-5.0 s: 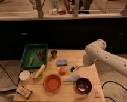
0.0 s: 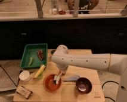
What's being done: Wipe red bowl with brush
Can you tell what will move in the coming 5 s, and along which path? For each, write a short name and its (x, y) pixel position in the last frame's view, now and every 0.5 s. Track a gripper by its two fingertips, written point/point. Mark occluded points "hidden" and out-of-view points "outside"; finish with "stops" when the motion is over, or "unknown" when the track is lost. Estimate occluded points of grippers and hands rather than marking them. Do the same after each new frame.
white dish brush with black bristles: (58, 77) (58, 78) (58, 78) (58, 78) (57, 79) (58, 78) (56, 76) (53, 77) (55, 83) (57, 78) (51, 78)
robot's right gripper: (63, 73)/(63, 72) (63, 74)/(62, 73) (62, 74)/(61, 74) (62, 74)/(61, 73) (62, 74)/(61, 74) (62, 73)/(62, 73) (61, 71)/(60, 71) (57, 71)/(56, 71) (58, 77)/(57, 76) (61, 73)/(60, 72) (55, 72)/(54, 72)

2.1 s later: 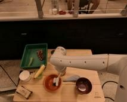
white dish brush with black bristles: (57, 79) (58, 78) (56, 76) (53, 78) (55, 82) (56, 78) (52, 78) (55, 81) (57, 79) (52, 78) (51, 82)
robot's right gripper: (62, 74)/(61, 74) (62, 73)/(62, 73) (60, 71)/(59, 71) (56, 73)/(56, 72) (59, 77)/(58, 76) (60, 72)/(59, 71) (53, 73)/(53, 72) (56, 76)/(55, 76) (61, 74)/(60, 73) (54, 72)/(53, 72) (53, 76)/(53, 76)

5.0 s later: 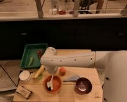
white dish brush with black bristles: (51, 82) (55, 79) (52, 77) (54, 79) (54, 80) (52, 80) (51, 80) (56, 80) (54, 78) (53, 78) (56, 78)
robot's right gripper: (53, 76)/(53, 76) (59, 73)/(58, 73) (55, 71)/(54, 71) (57, 74)/(56, 74) (60, 73)/(59, 73) (57, 71)/(56, 70) (53, 74)/(52, 74) (60, 75)/(60, 75) (59, 72)/(58, 72) (53, 74)/(52, 74) (60, 75)/(59, 75)

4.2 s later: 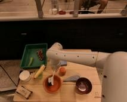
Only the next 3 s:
white dish brush with black bristles: (52, 78) (54, 78) (56, 78) (58, 77) stops
robot's right gripper: (55, 72)/(55, 72) (54, 75)/(53, 75) (63, 74)/(62, 74) (62, 72)/(61, 72) stops

